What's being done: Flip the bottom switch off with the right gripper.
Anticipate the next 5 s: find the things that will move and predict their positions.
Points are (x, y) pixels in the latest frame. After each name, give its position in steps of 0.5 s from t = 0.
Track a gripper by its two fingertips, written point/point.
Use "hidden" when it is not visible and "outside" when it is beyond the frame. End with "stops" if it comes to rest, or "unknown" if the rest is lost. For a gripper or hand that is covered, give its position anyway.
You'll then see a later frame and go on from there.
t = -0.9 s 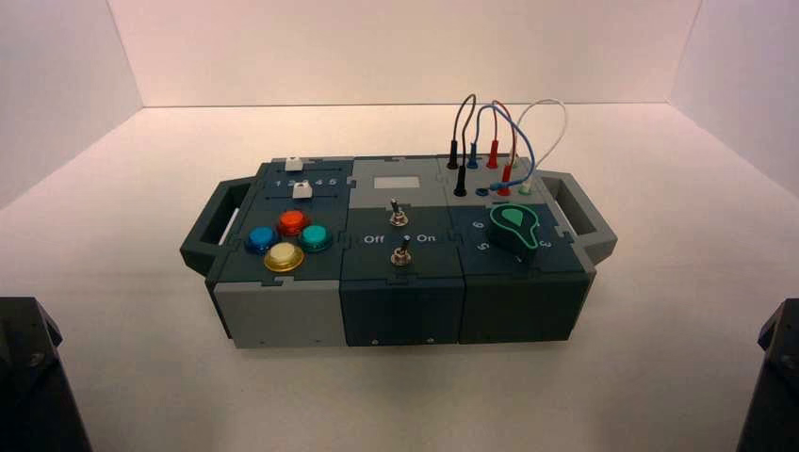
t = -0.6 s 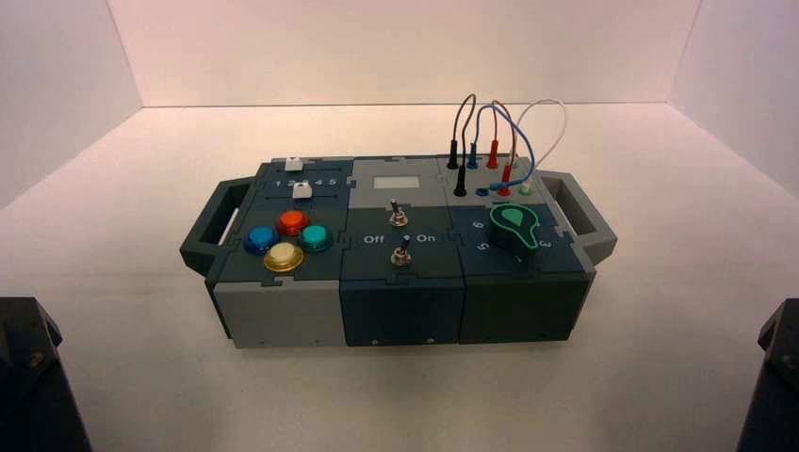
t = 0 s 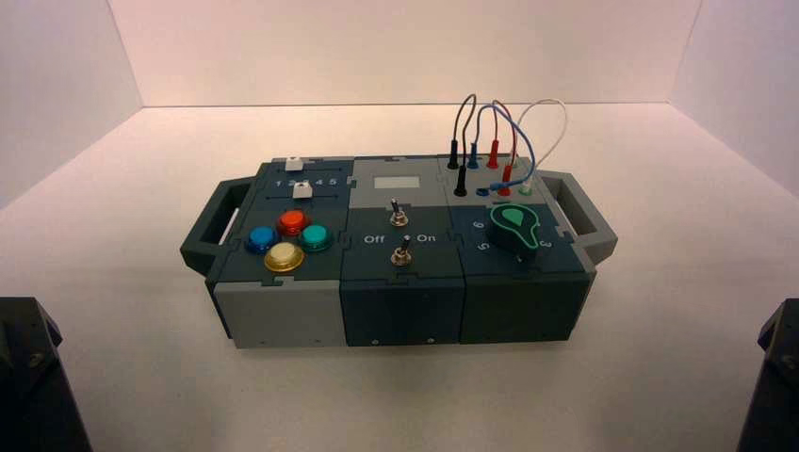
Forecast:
left gripper: outside (186, 92)/(191, 90) (210, 153)/(216, 152) (221, 205)/(227, 203) (222, 225)/(228, 223) (223, 228)/(229, 227) stops
right gripper: outside outside (566, 9)/(569, 15) (546, 26)/(550, 32) (514, 93)/(519, 98) (473, 146)/(479, 150) (451, 179)/(458, 183) (435, 210)/(442, 213) (418, 241)/(426, 243) (416, 243)/(423, 246) (416, 247)/(423, 250)

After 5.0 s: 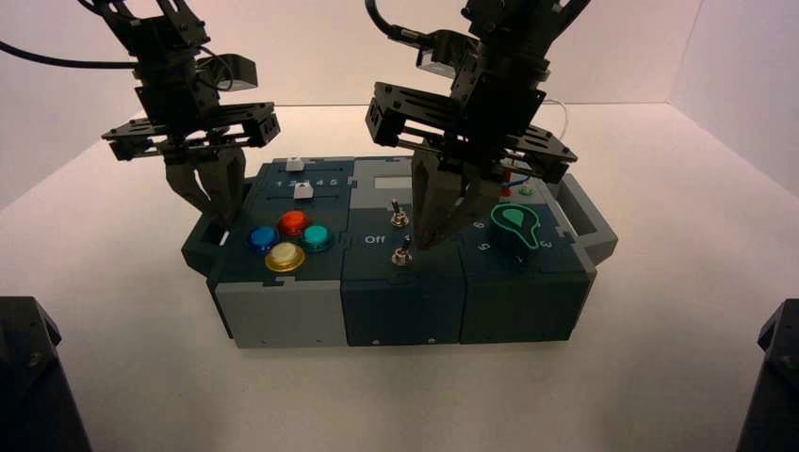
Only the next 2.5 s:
right gripper: (416, 247)/(423, 250) (413, 249)/(420, 251) (410, 251)/(418, 253) (406, 251)/(414, 253) (403, 255)/(411, 258) (418, 273)/(426, 276)

